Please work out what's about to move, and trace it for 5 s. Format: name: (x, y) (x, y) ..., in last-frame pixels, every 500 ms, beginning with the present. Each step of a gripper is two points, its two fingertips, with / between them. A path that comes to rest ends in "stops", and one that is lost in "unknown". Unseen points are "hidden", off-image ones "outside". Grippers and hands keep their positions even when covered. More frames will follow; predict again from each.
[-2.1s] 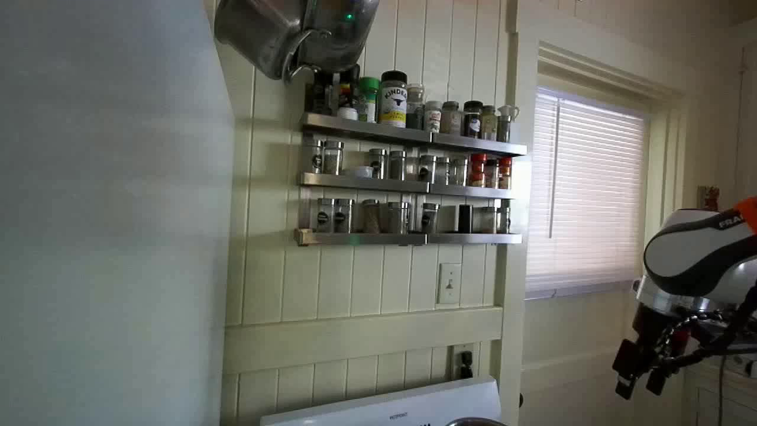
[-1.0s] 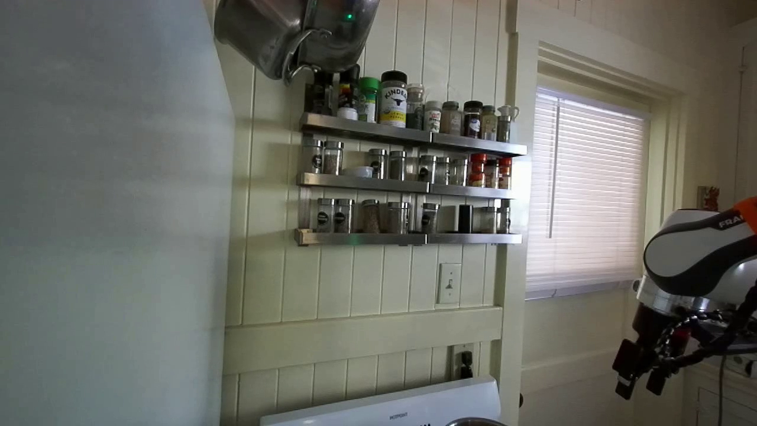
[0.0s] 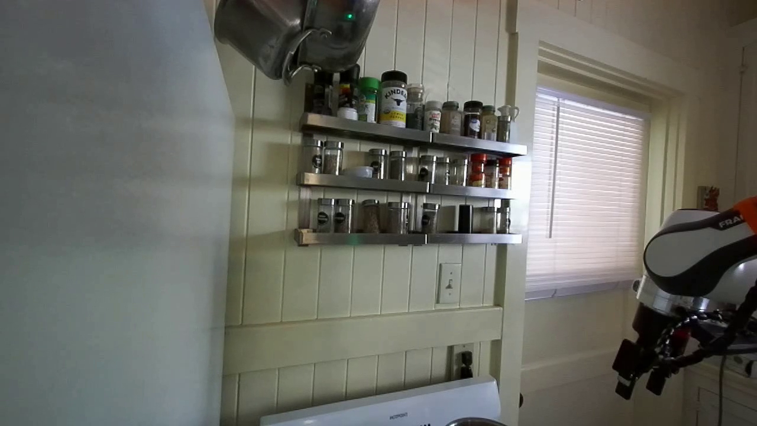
gripper: (652, 392)/(625, 397) (652, 392)/(625, 397) (652, 392)/(625, 397) (652, 392)/(625, 397) (648, 388)/(621, 394) (579, 356)/(559, 374) (524, 311)/(503, 330) (521, 309)/(499, 327) (493, 275)/(472, 293) (484, 238)/(461, 254) (481, 228)/(456, 241)

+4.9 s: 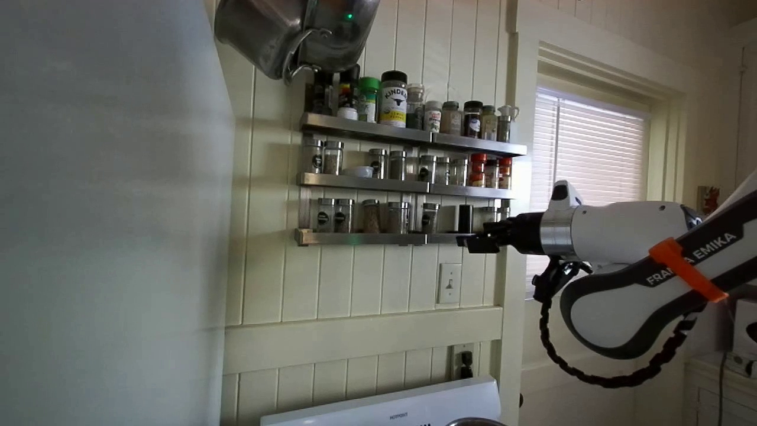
gripper: (482, 228)/(457, 242) (479, 217)/(453, 227) (473, 210)/(447, 213) (466, 215)/(440, 218) (458, 220)/(433, 223) (456, 220)/(431, 224) (458, 214)/(434, 216) (454, 216)/(429, 217) (447, 222)/(423, 224) (440, 226)/(417, 227) (431, 225)/(418, 226)

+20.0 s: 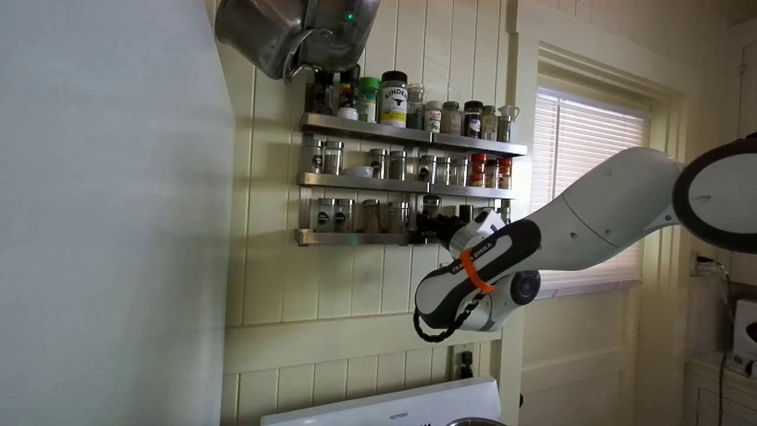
gripper: (434, 216)/(419, 218) (439, 216)/(424, 218) (440, 213)/(425, 215) (439, 214)/(425, 216) (438, 218)/(423, 221) (440, 212)/(425, 215) (440, 215)/(425, 217) (440, 217)/(425, 219) (440, 213)/(425, 216) (445, 216)/(430, 220) (453, 216)/(438, 220)

